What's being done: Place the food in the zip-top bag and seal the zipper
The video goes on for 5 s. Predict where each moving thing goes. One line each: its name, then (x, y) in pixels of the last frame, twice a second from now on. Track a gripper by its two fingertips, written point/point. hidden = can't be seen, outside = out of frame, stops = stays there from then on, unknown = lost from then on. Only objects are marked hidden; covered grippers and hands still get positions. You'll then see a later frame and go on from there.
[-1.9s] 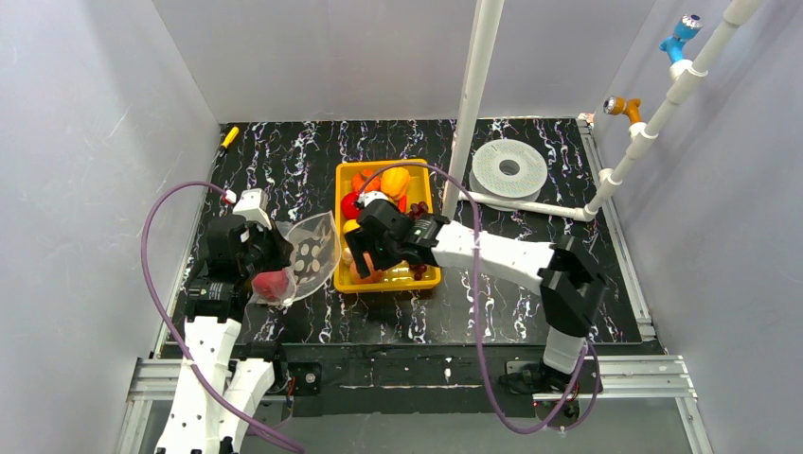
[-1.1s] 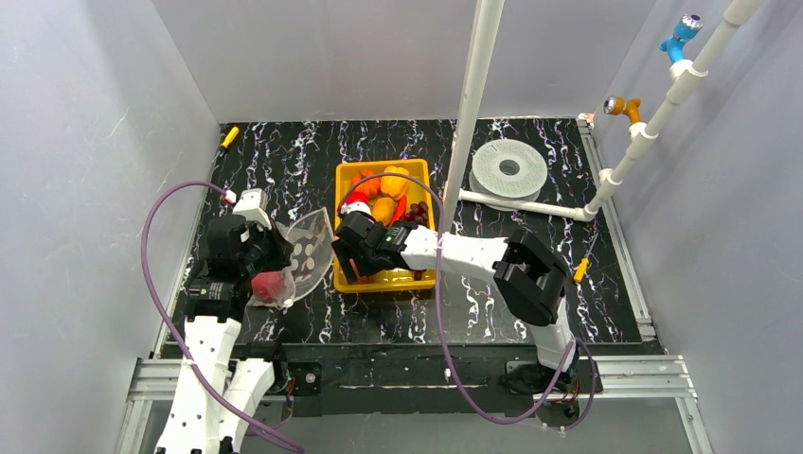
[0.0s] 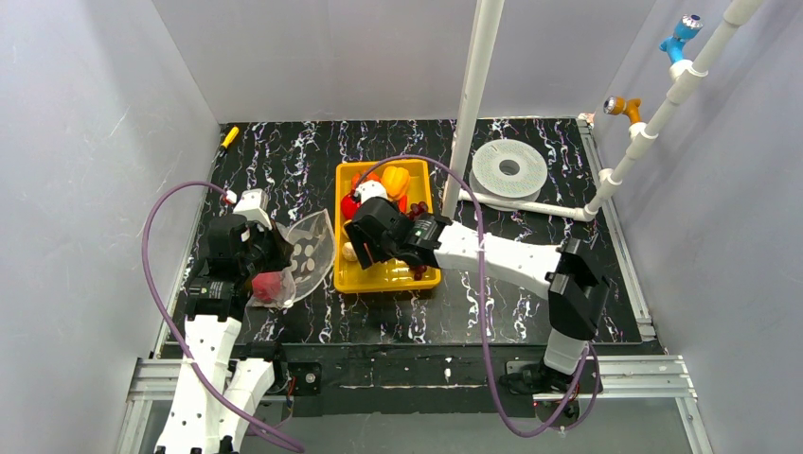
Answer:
orange peach: (369, 248) (337, 241) (307, 244) (295, 256) (290, 261) stops
robot's right gripper: (361, 254)/(389, 240) (334, 238)/(362, 221) (302, 256)/(327, 239) (296, 256)/(327, 236) (325, 253)/(354, 233) (361, 269)/(385, 253) (362, 276)/(380, 263) (354, 271)/(371, 258) (356, 271)/(370, 260) (354, 253)/(369, 243) (333, 244)/(348, 234)

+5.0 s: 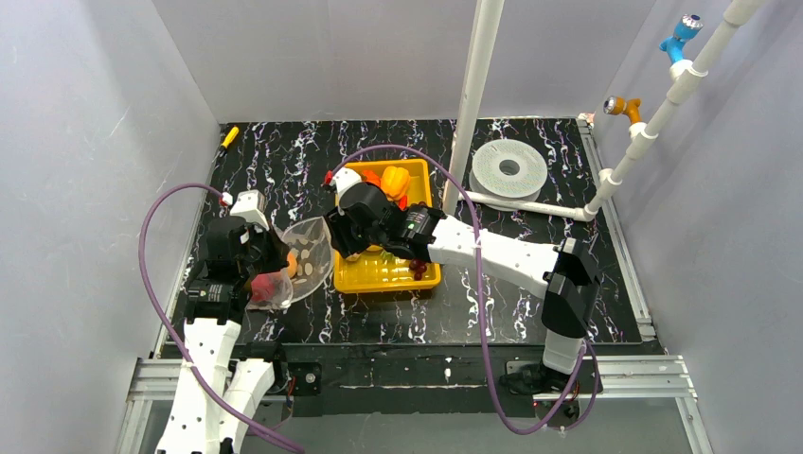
clear zip-top bag: (294, 263) (303, 259) (309, 265) stops
round red fruit: (262, 286) (288, 281) (297, 289) (305, 291) (296, 307) stops
orange peach: (286, 263) (306, 262) (314, 267) (317, 265) (307, 270) stops
bunch of dark red grapes: (418, 238) (418, 238) (418, 238) (418, 238) (418, 238) (418, 238) (418, 238) (418, 238) (417, 237) (415, 228) (373, 218)
robot's right gripper: (333, 244)/(348, 234) (318, 249)/(333, 238) (299, 253)/(314, 241) (290, 260)/(318, 238) (338, 244)/(370, 220) (378, 216)/(413, 203) (386, 234)/(411, 220) (401, 241)/(423, 228) (409, 240)/(423, 231) (407, 231)/(410, 229) (381, 214)/(384, 212)

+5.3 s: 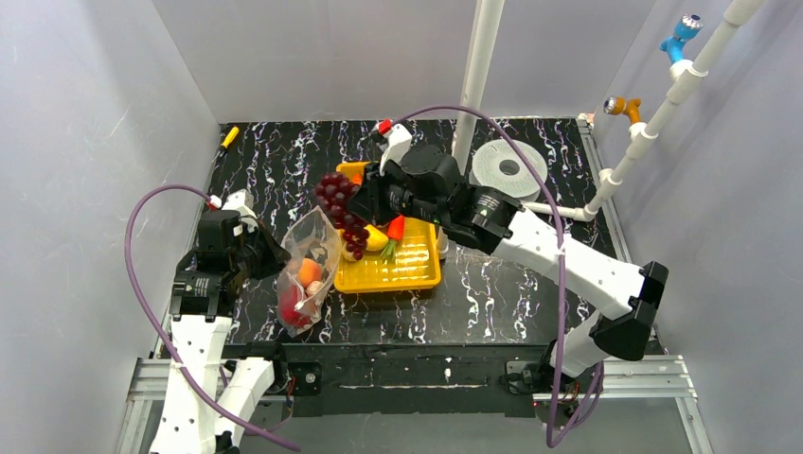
round red fruit: (295, 309) (293, 307) (290, 305) (287, 301) (287, 298) (292, 300) (301, 305) (297, 292) (295, 296) (279, 291) (270, 294)
orange peach: (307, 272) (307, 272) (307, 272) (307, 271) (308, 267) (310, 265) (312, 263) (312, 256) (312, 257) (300, 253) (291, 255)
bunch of dark red grapes: (343, 212) (317, 228) (321, 243) (318, 250) (321, 253) (322, 251) (320, 250) (317, 255) (324, 261) (314, 268) (307, 270)
robot's left gripper: (289, 254)/(289, 254) (291, 254)/(291, 254) (295, 249)/(295, 249) (296, 244)/(296, 244) (294, 243)/(294, 243) (298, 243)/(298, 243) (300, 237)/(300, 237) (301, 230)/(301, 230) (294, 236)/(294, 236) (284, 240)/(284, 240) (262, 243)/(262, 243)
robot's right gripper: (346, 205)/(349, 203) (307, 231)/(310, 230) (329, 241)/(332, 241) (319, 246)/(322, 245) (325, 254)/(328, 252) (310, 227)/(314, 227) (319, 243)/(323, 243) (315, 253)/(319, 253) (299, 250)/(323, 250) (316, 225)/(338, 216) (366, 212)/(388, 201)

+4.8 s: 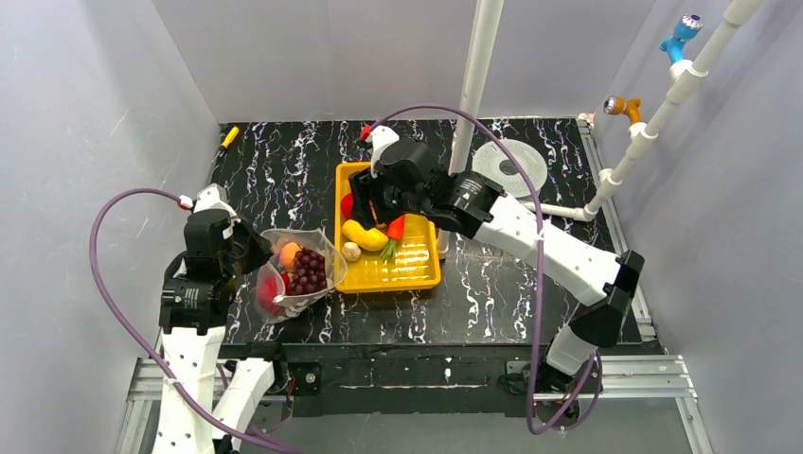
carrot with green top: (397, 226) (397, 226) (397, 226) (397, 226) (398, 224) (398, 222) (375, 222) (345, 263) (334, 270) (318, 260) (316, 261)
robot's left gripper: (267, 241)/(267, 241) (278, 243)/(278, 243) (288, 245)/(288, 245) (289, 247)/(289, 247) (290, 247)/(290, 247) (290, 247)/(290, 247) (289, 247)/(289, 247) (291, 245)/(291, 245) (293, 245)/(293, 245) stops
robot's right gripper: (351, 214)/(373, 202) (376, 223)/(394, 217) (382, 225)/(403, 222) (386, 226)/(407, 224) (391, 227)/(407, 226) (390, 223)/(406, 220) (357, 222)/(372, 213) (338, 266)/(350, 262) (321, 274)/(335, 276) (309, 255)/(322, 260) (306, 250)/(320, 254)

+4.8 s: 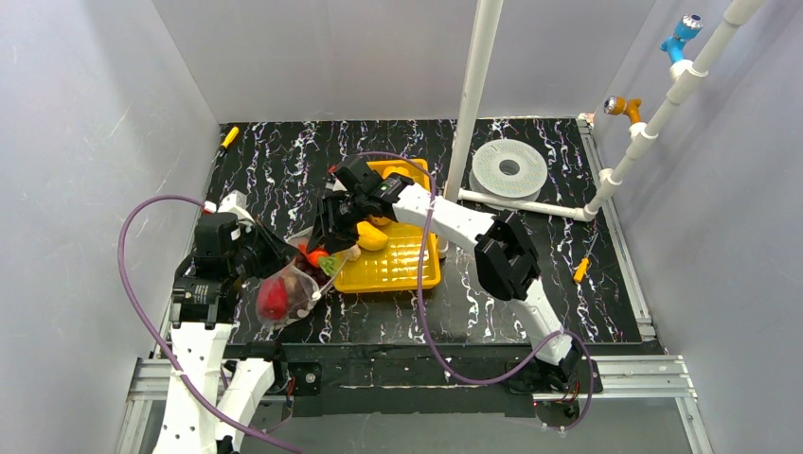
carrot with green top: (317, 258) (314, 266) (314, 263) (310, 267) (307, 267) (294, 286) stops
robot's right gripper: (308, 249)/(322, 254) (301, 262)/(317, 264) (304, 260)/(320, 258) (296, 262)/(324, 257) (314, 281)/(325, 277) (302, 283)/(312, 280) (325, 246)/(341, 238) (371, 232)/(396, 218) (368, 239)/(390, 224) (354, 230)/(377, 213) (351, 239)/(374, 220)

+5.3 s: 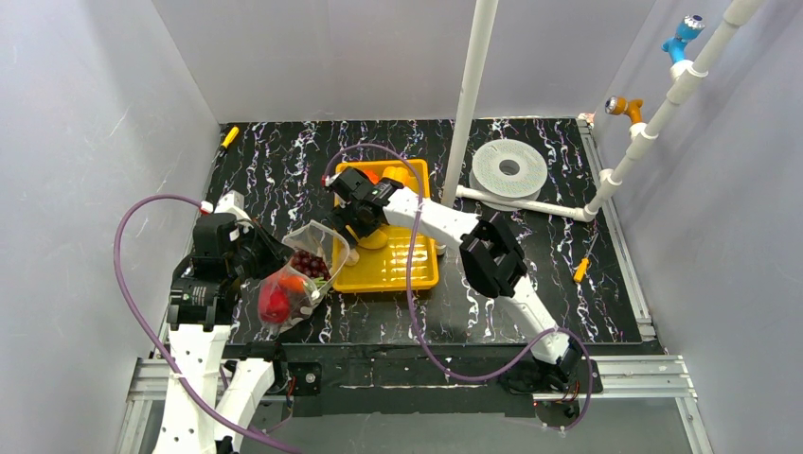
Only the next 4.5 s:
round red fruit: (276, 305) (276, 305) (276, 305) (276, 305) (279, 308) (291, 319) (291, 323) (289, 325) stops
orange peach: (281, 268) (281, 268) (281, 268) (281, 268) (280, 271) (273, 282) (271, 284) stops
yellow mango: (364, 235) (362, 233) (352, 234) (340, 247) (321, 259) (310, 251) (311, 252) (313, 260) stops
robot's right gripper: (351, 243)/(373, 225) (356, 245)/(374, 230) (356, 222)/(378, 207) (326, 262)/(343, 254) (310, 272)/(328, 272) (293, 255)/(313, 261) (289, 259)/(313, 264) (297, 258)/(327, 257) (335, 236)/(366, 221) (354, 244)/(376, 230)

